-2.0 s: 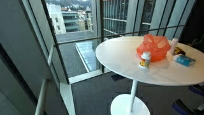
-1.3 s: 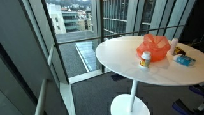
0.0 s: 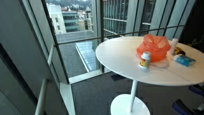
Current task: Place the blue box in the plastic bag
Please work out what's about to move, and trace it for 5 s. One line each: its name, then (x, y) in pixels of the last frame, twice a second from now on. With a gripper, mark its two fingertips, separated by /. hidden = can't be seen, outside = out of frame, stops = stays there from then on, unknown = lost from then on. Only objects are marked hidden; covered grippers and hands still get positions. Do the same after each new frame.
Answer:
gripper: outside outside outside outside outside/(202, 40) outside/(198, 46) outside/(197, 48) outside/(197, 51) outside/(191, 57) (199, 56)/(186, 59) (197, 57)/(184, 60)

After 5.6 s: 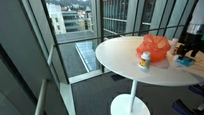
blue carton with white cap: (185, 60) (185, 60) (185, 60) (190, 57) (193, 48) (190, 38) (188, 34) (183, 34) (178, 35) (169, 38) (161, 40)
gripper: (192, 57)/(180, 60) (191, 59)/(180, 61) (189, 60)/(182, 62) (195, 57)/(186, 59) (198, 48)/(189, 50) (195, 38)/(185, 40) (193, 34)/(184, 35) (192, 35)/(182, 36) (182, 35)/(174, 36) (172, 34)/(164, 35) (164, 39)/(156, 39)

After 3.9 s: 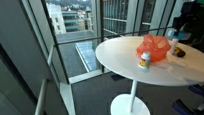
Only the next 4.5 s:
blue carton with white cap: (180, 35) (171, 37) (163, 39) (156, 42) (156, 46) (156, 49) (156, 51) hidden hidden hidden
gripper: (185, 35)/(176, 36) (174, 34)/(166, 35) (166, 37)/(158, 38) (161, 43)/(153, 43) (161, 47)/(153, 47) (163, 49)/(154, 50) (165, 46)/(153, 47) (173, 38)/(160, 40) (184, 26)/(172, 29) (194, 14)/(184, 15)

